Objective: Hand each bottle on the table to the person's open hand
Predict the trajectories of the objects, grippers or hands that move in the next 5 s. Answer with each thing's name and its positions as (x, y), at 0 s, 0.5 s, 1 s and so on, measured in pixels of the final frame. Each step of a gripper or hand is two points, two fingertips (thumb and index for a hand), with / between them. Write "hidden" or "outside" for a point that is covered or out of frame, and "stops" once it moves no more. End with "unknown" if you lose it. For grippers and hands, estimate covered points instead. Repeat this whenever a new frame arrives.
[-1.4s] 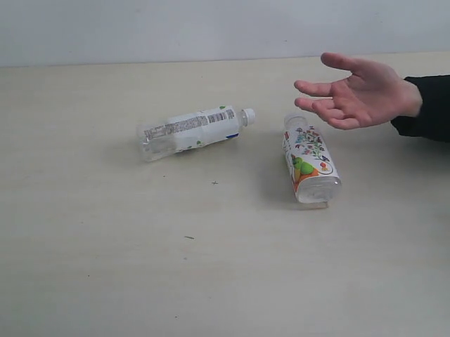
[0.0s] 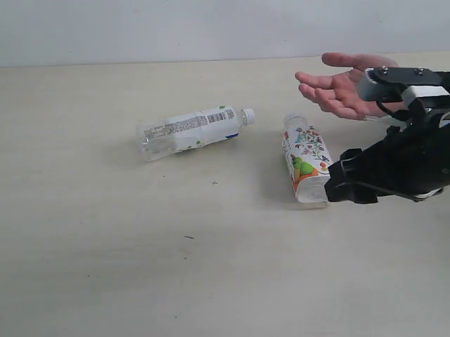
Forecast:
clear bottle with colorful fruit label: (310, 158) (310, 158) (310, 158) (307, 159) (303, 160) (304, 160) (312, 167) (337, 184) (341, 166) (372, 103) (387, 75)
person's hand: (323, 58)/(296, 75) (324, 58)/(296, 76) (324, 58)/(295, 76) (323, 59)/(295, 78) (321, 62)/(295, 79) (321, 63)/(295, 79) (321, 61)/(295, 79) (321, 50)/(295, 66) (318, 59)/(291, 77) (324, 67)/(298, 91) (335, 67)/(307, 98)
robot's right gripper: (329, 195)/(375, 191) (300, 177)/(350, 169) (294, 174)/(347, 166) (280, 170)/(331, 163) (276, 174)/(325, 172) (280, 173)/(320, 173) (288, 181)/(329, 178) (318, 200)/(361, 190) (321, 191)/(366, 180) (353, 95)/(407, 80) (359, 99)/(410, 86)

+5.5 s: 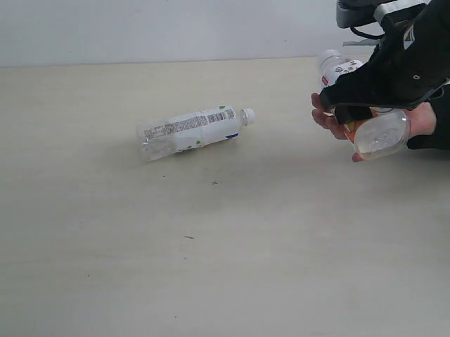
clear bottle with colorful fruit label: (364, 105) (364, 108) (357, 110) (418, 46) hidden hidden hidden hidden hidden hidden hidden
person's hand: (345, 62)/(313, 96) (357, 50)/(313, 100) (353, 53)/(311, 102) (394, 1)/(359, 13) outside outside outside outside outside (415, 0)/(396, 4) (363, 33)/(336, 53)
robot's right gripper: (340, 119)/(386, 106) (341, 123)/(390, 109) (330, 116)/(402, 97) (404, 31)/outside outside outside outside outside outside outside (261, 128)/(275, 112)

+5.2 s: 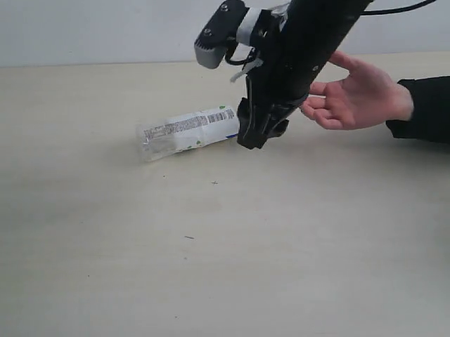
clear bottle with white and blue label: (194, 132) (194, 132) (194, 132) (194, 132) (194, 132) (195, 128) (197, 127) hidden (264, 59) (331, 76) (362, 105)
person's hand: (328, 55)/(295, 86) (327, 55)/(286, 81) (328, 57)/(285, 83) (329, 56)/(288, 83) (329, 55)/(291, 82) (335, 37)/(293, 59) (346, 33)/(304, 58) (339, 57)/(297, 82) (320, 70)/(285, 100) (334, 70)/(280, 95) (352, 71)/(283, 93)
robot's right gripper: (243, 145)/(256, 115) (214, 144)/(212, 100) (193, 153)/(181, 109) (192, 160)/(180, 115) (191, 162)/(177, 119) (188, 160)/(173, 120) (186, 155)/(174, 123) (176, 146)/(160, 111) (204, 89)/(204, 44) (281, 79)/(310, 41) (326, 80)/(368, 62)

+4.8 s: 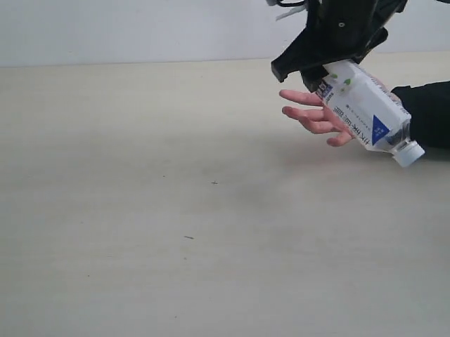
clear bottle with white and blue label: (361, 103) (364, 109) (352, 114) (349, 117) (345, 112) (425, 18) hidden hidden hidden hidden hidden
person's hand: (348, 69)/(281, 93) (357, 74)/(288, 93) (349, 81)/(291, 99) (345, 77)/(291, 105) (331, 65)/(295, 107) (422, 0)/(390, 8) outside outside outside outside outside
robot's right gripper: (311, 86)/(351, 63) (323, 90)/(362, 75) (312, 100)/(349, 85) (303, 101)/(356, 80) (364, 28)/(387, 20) outside outside outside outside outside outside

